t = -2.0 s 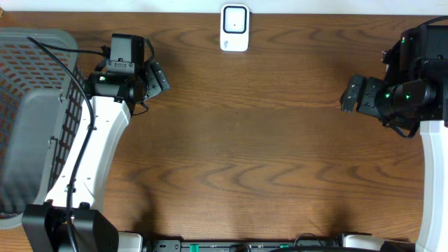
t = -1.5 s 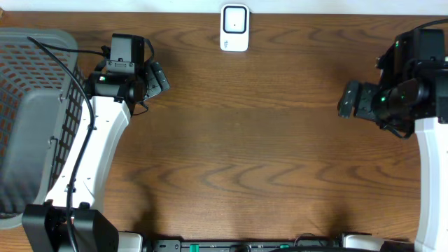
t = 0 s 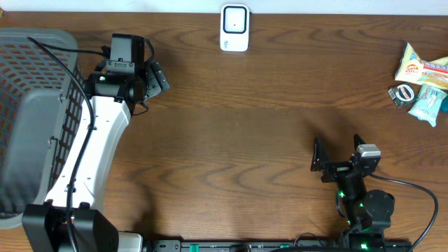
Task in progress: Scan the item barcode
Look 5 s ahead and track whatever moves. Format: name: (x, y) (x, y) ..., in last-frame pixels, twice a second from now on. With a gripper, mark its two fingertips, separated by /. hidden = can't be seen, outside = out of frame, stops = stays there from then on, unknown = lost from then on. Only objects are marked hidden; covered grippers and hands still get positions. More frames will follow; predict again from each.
robot's left gripper: (124, 94)/(157, 79) (124, 94)/(157, 79) (124, 94)/(157, 79) (124, 94)/(157, 79) (124, 94)/(157, 79) (124, 94)/(157, 79) (124, 95)/(157, 80) (121, 128)/(155, 114) (122, 149)/(154, 134) (121, 164)/(153, 151) (117, 160)/(152, 153)

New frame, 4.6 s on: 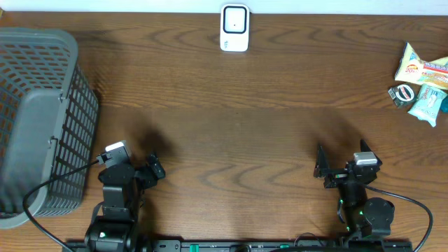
robot's left gripper: (121, 163)/(153, 151) (116, 159)/(151, 152) (109, 146)/(146, 141) (111, 146)/(148, 142) stops

